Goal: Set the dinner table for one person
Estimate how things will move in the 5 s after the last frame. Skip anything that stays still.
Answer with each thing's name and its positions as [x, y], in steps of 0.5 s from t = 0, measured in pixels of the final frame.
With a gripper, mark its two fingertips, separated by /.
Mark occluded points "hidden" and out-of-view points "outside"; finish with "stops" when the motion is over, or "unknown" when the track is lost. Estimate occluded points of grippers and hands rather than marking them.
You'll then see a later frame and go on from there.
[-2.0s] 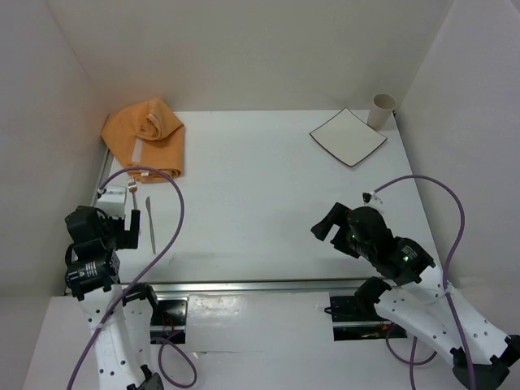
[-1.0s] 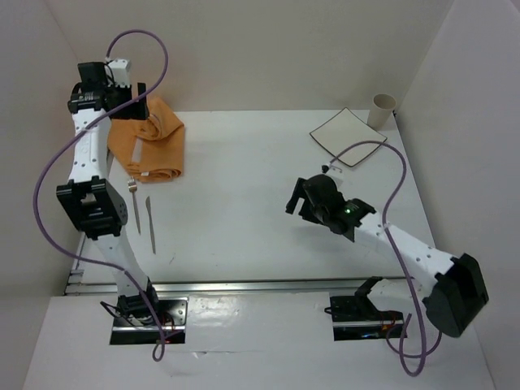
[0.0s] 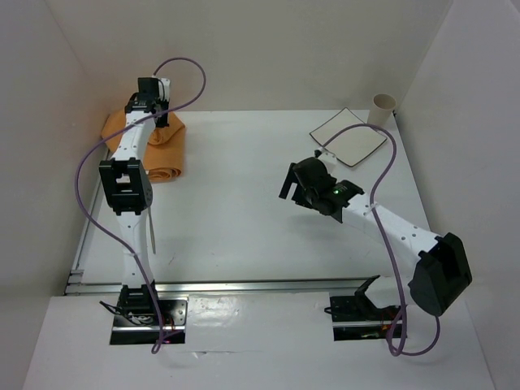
orange cloth placemat: [146, 142] [153, 141] [273, 137] [255, 201] [246, 217] [243, 221] [242, 221] [243, 223] [246, 216] [247, 211] [248, 209]
robot's left gripper: [162, 124]/[162, 124] [187, 103]/[187, 103] [247, 81]/[247, 81] [212, 150]/[212, 150] [189, 190]/[189, 190] [183, 197]/[183, 197] [181, 197]/[181, 197] [180, 178]/[180, 178] [193, 162]/[193, 162] [188, 165]/[197, 167] [168, 162]/[189, 168]
robot's right gripper: [284, 191]/[310, 200] [291, 186]/[317, 196] [317, 186]/[343, 200] [329, 192]/[355, 207] [276, 168]/[302, 170] [253, 159]/[274, 157] [262, 159]/[262, 159] [304, 169]/[304, 169] [312, 168]/[312, 168] [308, 162]/[319, 166] [317, 172]/[318, 172]

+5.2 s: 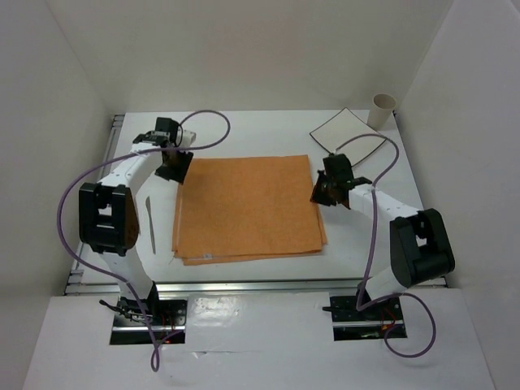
square white plate: [348, 137] [348, 137] [348, 137] [348, 137] [348, 137] [348, 137] [348, 137] [346, 136] [341, 136] [339, 131] [331, 124]
robot's left gripper: [171, 179]/[183, 183] [175, 194]/[186, 199] [182, 189]/[193, 194] [170, 177]/[187, 183] [161, 182]/[180, 187] [155, 188]/[174, 192] [150, 189]/[169, 193] stops
robot's right gripper: [313, 200]/[313, 200] [314, 217]/[314, 217] [321, 217]/[321, 217] [346, 160]/[359, 178] [347, 165]/[353, 183] [347, 158]/[349, 175] [347, 154]/[347, 164] [346, 161]/[346, 163] [345, 156]/[345, 157] [343, 153]/[343, 154] [340, 143]/[340, 145]

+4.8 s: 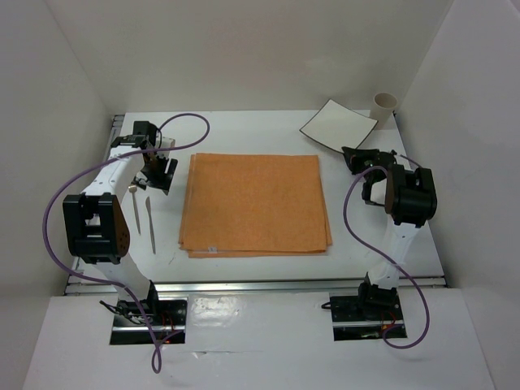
square white plate: [338, 128] [320, 121] [290, 128] [268, 161] [265, 181] [260, 199] [252, 203] stops
robot's left gripper: [147, 189]/[167, 193] [147, 189]/[167, 193] [146, 188]/[166, 191] [143, 189]/[163, 192] [140, 192]/[161, 194] [140, 193]/[161, 196] [138, 194]/[159, 196] [136, 194]/[158, 196] [136, 196]/[157, 199] stops
robot's right gripper: [344, 147]/[343, 148] [328, 138]/[328, 140] [299, 154]/[299, 156] [289, 183]/[290, 185] [282, 211]/[283, 213] [280, 216]/[280, 218] [275, 219]/[275, 220] [273, 222]/[274, 224] [273, 227]/[274, 229] [267, 223]/[274, 233] [269, 219]/[286, 233]

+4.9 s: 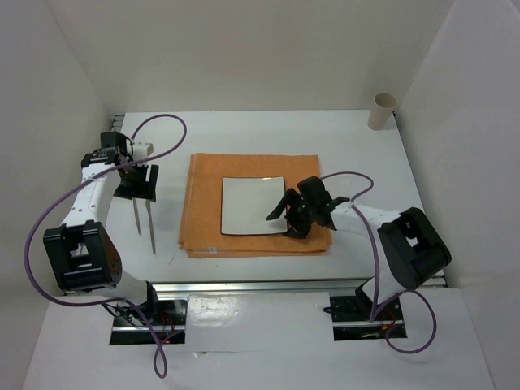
silver knife: [151, 224] [151, 224] [151, 224] [151, 224] [153, 222] [160, 212] [167, 160] [197, 138] [208, 146] stops
robot's left gripper: [134, 198]/[155, 200] [129, 198]/[152, 201] [129, 211]/[150, 214] [143, 226]/[158, 229] [151, 230]/[152, 230] [160, 223]/[160, 223] [167, 155]/[167, 155] [200, 148]/[200, 148] [210, 156]/[210, 156] stops
robot's right gripper: [268, 218]/[284, 233] [282, 217]/[306, 229] [290, 194]/[317, 201] [289, 203]/[315, 210] [290, 200]/[317, 208] [286, 197]/[312, 203] [244, 198]/[261, 190] [206, 184]/[214, 175] [203, 181]/[209, 174] [204, 178]/[209, 173] [208, 174]/[209, 173]

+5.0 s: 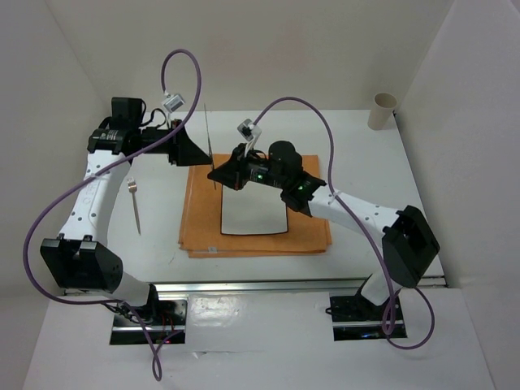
silver knife: [210, 147] [247, 149] [306, 188] [305, 202] [303, 203] [301, 204] stops
robot's left gripper: [210, 158]/[212, 160] [196, 155]/[205, 159] [167, 169]/[181, 170] [160, 171]/[175, 173] [160, 172]/[175, 173] [160, 172]/[175, 174] [161, 175]/[175, 176] [161, 175]/[175, 176] [158, 175]/[173, 176] [152, 177]/[168, 178] [126, 189]/[145, 190]
robot's right gripper: [209, 173]/[210, 173] [247, 174]/[249, 174] [310, 210]/[312, 210] [304, 220]/[305, 220] [302, 221]/[303, 221] [299, 224]/[301, 224] [298, 224]/[301, 224] [295, 226]/[304, 226] [289, 227]/[298, 227] [288, 229]/[297, 229] [288, 201]/[300, 201]

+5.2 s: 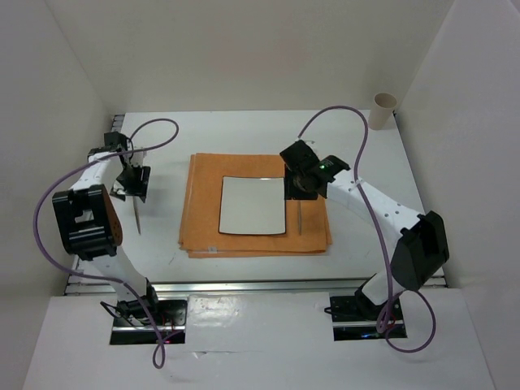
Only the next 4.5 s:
silver fork: [135, 205] [142, 198] [160, 180] [178, 163] [199, 183] [205, 200] stops
robot's left gripper: [127, 199]/[144, 200] [129, 216]/[143, 216] [138, 216]/[138, 216] [156, 169]/[156, 169] [205, 202]/[205, 202] [205, 214]/[205, 214] [205, 213]/[205, 213] [198, 213]/[212, 212] [193, 187]/[210, 188] [184, 177]/[202, 180]
robot's right gripper: [289, 197]/[303, 197] [295, 199]/[310, 199] [299, 194]/[313, 194] [300, 192]/[315, 193] [301, 190]/[315, 192] [303, 192]/[318, 194] [302, 191]/[322, 194] [307, 181]/[334, 187] [367, 116]/[384, 133] [382, 102]/[394, 119]

